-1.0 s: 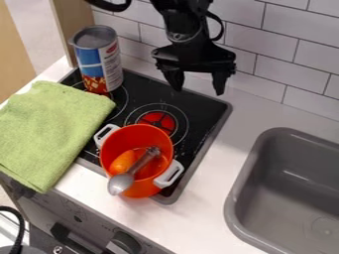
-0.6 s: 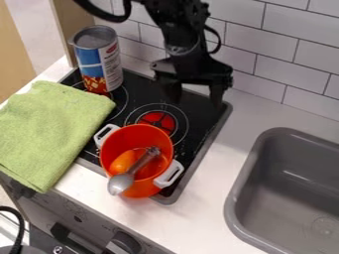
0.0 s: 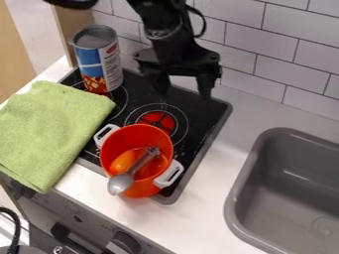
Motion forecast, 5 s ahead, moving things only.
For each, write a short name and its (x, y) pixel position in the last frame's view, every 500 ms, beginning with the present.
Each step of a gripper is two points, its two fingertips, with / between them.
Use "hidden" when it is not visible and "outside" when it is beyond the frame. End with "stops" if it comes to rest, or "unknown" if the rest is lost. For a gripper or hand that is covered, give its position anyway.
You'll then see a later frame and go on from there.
gray spoon: (132, 172) (132, 172) (132, 172) (132, 172) (132, 172) (132, 172) (132, 172) (131, 168) (127, 154) (128, 133) (128, 107)
orange pot with white handles: (138, 160) (138, 160) (138, 160) (138, 160) (138, 160) (138, 160) (138, 160) (138, 160) (137, 156) (135, 148) (135, 147)
orange toy carrot: (123, 164) (123, 164) (123, 164) (123, 164) (123, 164) (123, 164) (123, 164) (124, 165) (129, 162) (126, 151) (126, 148)
black robot gripper: (163, 95)/(206, 99) (133, 112)/(180, 118) (123, 127)/(166, 146) (114, 140)/(152, 164) (111, 147)/(147, 171) (113, 151)/(149, 176) (113, 151)/(149, 176) (126, 154)/(143, 166) (131, 148)/(144, 155) (133, 130)/(147, 135) (134, 104)/(150, 107)

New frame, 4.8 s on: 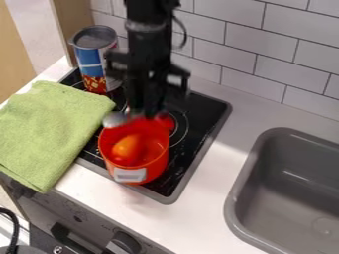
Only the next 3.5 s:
gray spoon: (129, 117) (127, 91) (87, 74) (110, 76) (156, 92) (227, 125) (242, 142) (238, 145)
black robot gripper: (135, 114)/(150, 118) (134, 89)/(149, 90) (100, 69)/(113, 71) (117, 68)/(130, 69) (159, 81)/(171, 82) (220, 112)/(233, 112) (219, 131)/(229, 123) (213, 136)/(222, 127)

